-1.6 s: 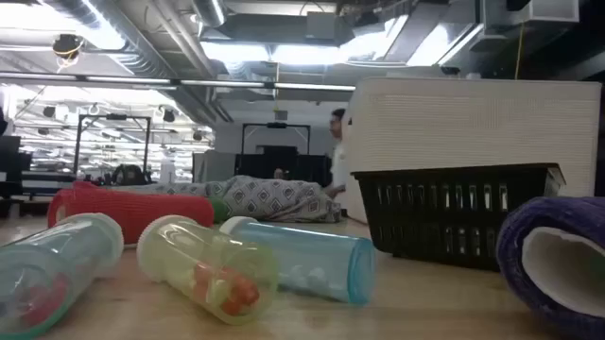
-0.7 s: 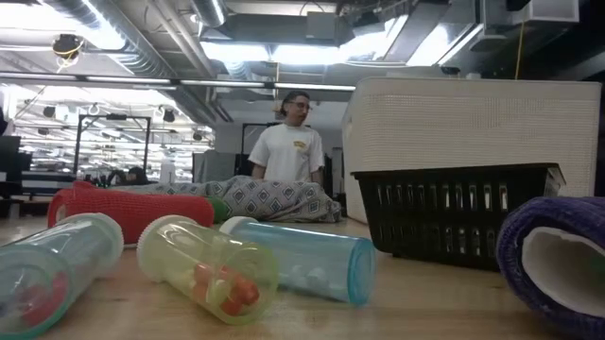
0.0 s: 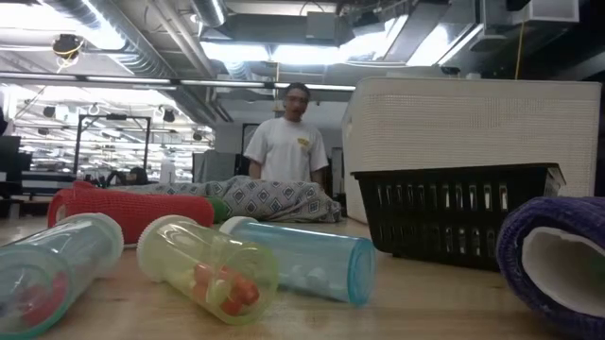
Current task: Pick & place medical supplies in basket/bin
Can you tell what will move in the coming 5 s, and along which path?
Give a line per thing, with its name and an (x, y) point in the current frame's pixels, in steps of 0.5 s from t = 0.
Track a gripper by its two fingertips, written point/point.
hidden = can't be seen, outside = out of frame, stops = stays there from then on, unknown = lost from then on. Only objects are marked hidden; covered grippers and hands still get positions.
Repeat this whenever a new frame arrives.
green bandage roll: (185, 210) (185, 210) (185, 210) (185, 210) (185, 210) (185, 210) (185, 210) (185, 210) (185, 210) (185, 210) (216, 182)
black robot gripper: outside outside outside outside outside (110, 16)/(116, 14) (144, 73)/(151, 71) (179, 129)/(186, 128) (187, 171)/(195, 171) (176, 203)/(185, 205) (203, 187)/(214, 189)

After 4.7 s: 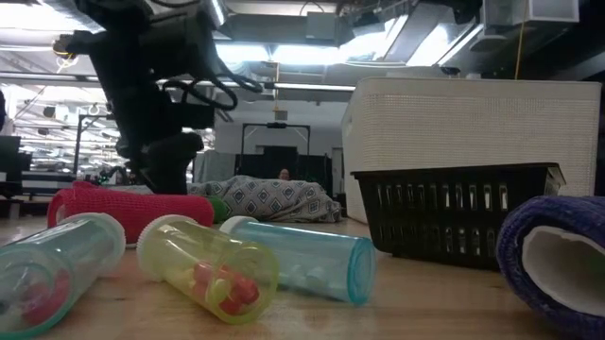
green bandage roll: (185, 210) (236, 163) (286, 116) (337, 69) (409, 106) (446, 126) (466, 89) (473, 76) (466, 94) (459, 113) (434, 128)
black plastic basket: (458, 215) (458, 215) (458, 215) (458, 215) (460, 215) (475, 208) (489, 211) (492, 215) stops
black robot gripper: (172, 216)/(181, 218) (224, 168)/(235, 169) (277, 120)/(289, 121) (329, 72)/(343, 72) (398, 114)/(413, 115) (430, 139)/(444, 143) (451, 101)/(467, 103) (457, 89)/(474, 89) (449, 105)/(468, 107) (444, 118)/(467, 122) (415, 131)/(450, 132)

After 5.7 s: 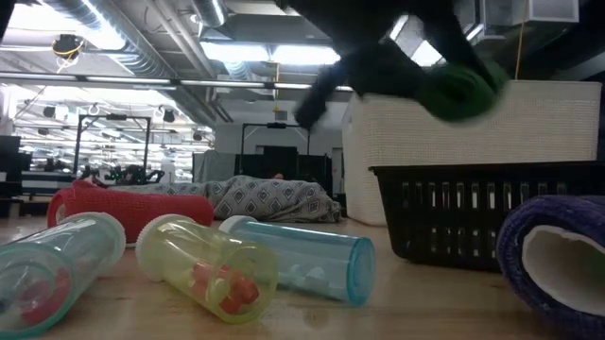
green bandage roll: (461, 91) (457, 128) (457, 169) (474, 217) (479, 223) stops
red bandage roll: (130, 214) (130, 214) (130, 214) (130, 214) (130, 214) (130, 214) (130, 214) (128, 214) (117, 213) (159, 192) (261, 145)
black robot gripper: (435, 100)/(495, 91) (428, 136)/(488, 131) (425, 167)/(486, 165) (439, 164)/(504, 161) (449, 122)/(523, 103) (331, 109)/(397, 96) (181, 103)/(236, 102) (138, 126)/(183, 134) (112, 191)/(141, 199) (134, 194)/(165, 207) (220, 146)/(265, 161)

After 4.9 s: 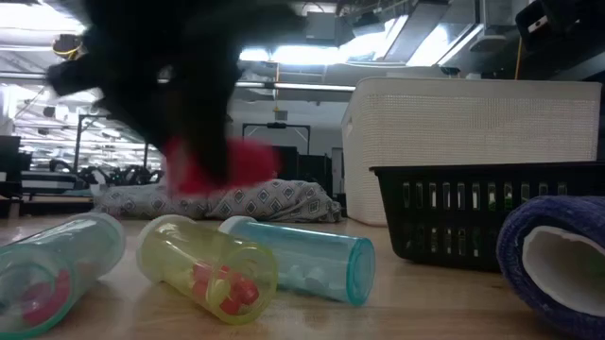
red bandage roll: (220, 165) (426, 63) (443, 144) (442, 172) (440, 199) (439, 215) (439, 215) (439, 215) hidden hidden (439, 215)
purple bandage roll: (570, 267) (570, 267) (570, 267) (570, 267) (570, 267) (570, 267) (570, 267) (570, 267) (594, 265) hidden hidden
blue pill bottle: (299, 261) (299, 261) (299, 261) (299, 261) (299, 261) (299, 261) (299, 261) (299, 261) (375, 248) (380, 247) (385, 246)
black robot gripper: (176, 162)/(219, 184) (399, 82)/(449, 70) (420, 163)/(464, 158) (458, 141)/(518, 124) (496, 118)/(572, 91) (518, 123)/(603, 90) (516, 169)/(603, 137) (486, 245)/(603, 203) (543, 311)/(603, 283) outside outside

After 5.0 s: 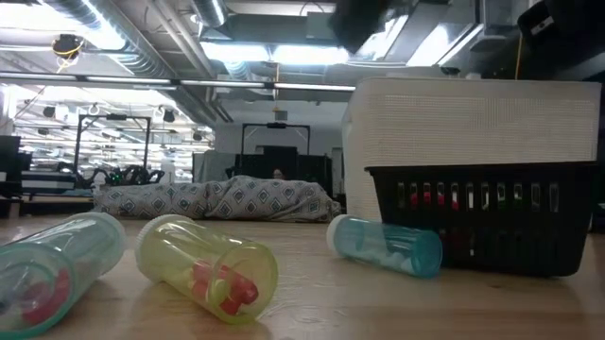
purple bandage roll: hidden (488, 112) (487, 135) (485, 163) (485, 168) stops
teal pill bottle: (53, 273) (53, 273) (53, 273) (53, 273) (53, 273) (53, 273) (53, 273) (53, 273) (63, 272) (78, 271) (56, 273)
yellow pill bottle: (208, 268) (208, 268) (208, 268) (208, 268) (208, 268) (208, 268) (208, 268) (208, 268) (203, 273) (196, 280) (194, 280)
black robot gripper: outside (451, 127)/(486, 115) (443, 125)/(498, 109) (434, 122)/(512, 101) outside (204, 132)/(229, 121) (95, 173)/(156, 147) (16, 207)/(107, 180) (0, 248)/(111, 216) (0, 298)/(133, 253) (0, 283)/(91, 264)

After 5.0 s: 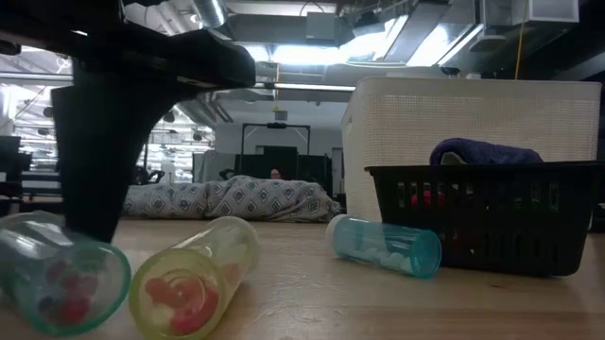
teal pill bottle: (56, 273) (202, 188) (348, 102) (493, 17) hidden hidden hidden hidden hidden hidden hidden
black robot gripper: (0, 283)/(91, 264) (161, 195)/(233, 181) (321, 107)/(376, 98) (482, 19)/(518, 15) outside outside outside outside outside outside outside

